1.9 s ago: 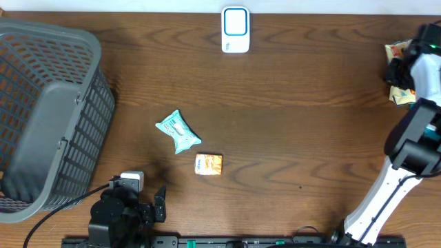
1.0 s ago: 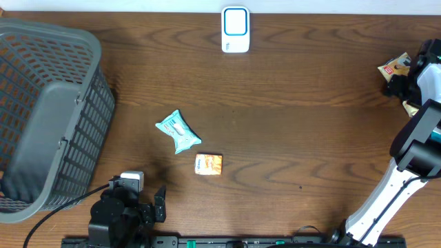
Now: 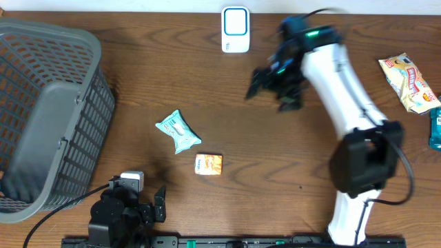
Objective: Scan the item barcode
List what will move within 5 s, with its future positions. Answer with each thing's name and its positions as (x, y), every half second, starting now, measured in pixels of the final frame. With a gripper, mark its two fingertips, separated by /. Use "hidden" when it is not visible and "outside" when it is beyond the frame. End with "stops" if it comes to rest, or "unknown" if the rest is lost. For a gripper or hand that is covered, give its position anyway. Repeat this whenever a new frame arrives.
small orange packet: (208, 165) (208, 165) (212, 165) (220, 167) (227, 156) (227, 156) (227, 156) (225, 158) (229, 155) (239, 150) (242, 146)
robot's right gripper: (244, 102)/(273, 112) (198, 154)/(228, 154) (209, 162)/(216, 163) (224, 164)/(228, 165) (234, 145)/(254, 150) (235, 146)/(245, 145) (230, 145)/(240, 144) (228, 154)/(233, 153) (232, 160)/(232, 160) (249, 150)/(249, 150) (250, 151)/(250, 151)

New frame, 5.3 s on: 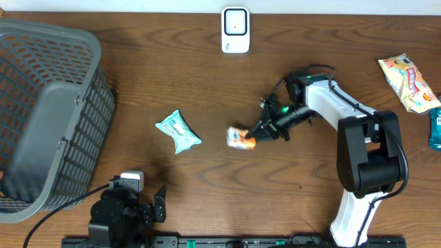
small orange packet: (241, 138) (227, 78) (236, 35) (237, 11) (243, 12) (269, 24) (372, 77) (389, 95) stops
robot's right gripper: (247, 137)/(247, 137) (233, 74)/(233, 74) (248, 21)/(248, 21) (242, 8)/(242, 8) (239, 13)/(239, 13) (290, 28)/(290, 28) (398, 86)/(398, 86) (380, 72)/(406, 91) (302, 46)/(323, 71) (192, 113)/(220, 102) (174, 144)/(197, 125)

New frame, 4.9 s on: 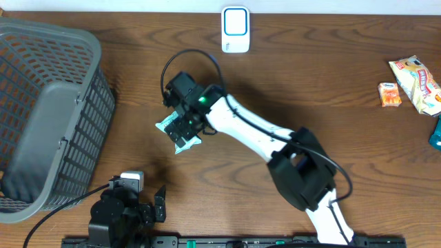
light teal wipes pack: (178, 132) (181, 135) (232, 120) (239, 116) (239, 117) (239, 117) (239, 117) (239, 117) (239, 117) stops
robot's right gripper: (174, 139)/(197, 120) (188, 143)/(198, 134) (234, 131)/(255, 123) (250, 97)/(250, 97) (244, 126)/(244, 126) (241, 117)/(241, 117) (236, 115)/(236, 115) (235, 111)/(239, 109) (219, 110)/(237, 99) (229, 117)/(239, 108) (234, 121)/(244, 112)

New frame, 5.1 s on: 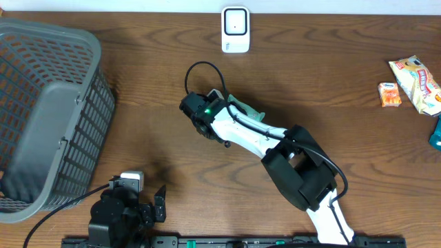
light teal wipes pack: (242, 114) (243, 114) (243, 114) hidden hidden (222, 130) (223, 138) (229, 139) (237, 142) (239, 131) (230, 81)
robot's right gripper: (235, 121)/(245, 112) (233, 123)/(246, 111) (234, 122)/(247, 111) (245, 116)/(245, 116) (223, 123)/(223, 123) (223, 135)/(223, 135) (219, 141)/(219, 141) (226, 138)/(226, 138) (239, 136)/(239, 136) (242, 139)/(242, 139) (234, 86)/(234, 86)

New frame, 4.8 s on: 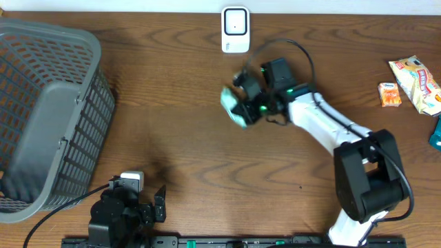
light teal wipes pack: (234, 107) (225, 41) (222, 11) hidden (365, 90) hidden hidden (399, 121) stops
robot's right gripper: (233, 110)/(233, 110) (229, 39)/(229, 39) (227, 18)/(227, 18) (266, 51)/(266, 51) (369, 92)/(369, 92) (404, 113)/(410, 115) (394, 73)/(430, 94) (414, 66)/outside (438, 128)/outside outside (409, 144)/outside

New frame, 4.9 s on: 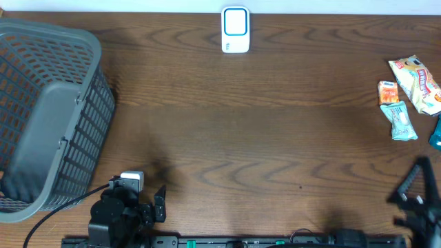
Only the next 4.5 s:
robot's left gripper: (129, 183)/(164, 188) (129, 183)/(164, 188) (129, 183)/(164, 188) (129, 183)/(164, 188) (129, 183)/(164, 188) (125, 141)/(164, 148) (124, 139)/(161, 143) stops
robot's right gripper: (423, 155)/outside (387, 134)/(410, 147) (360, 130)/(380, 144) (353, 133)/(374, 150) stops

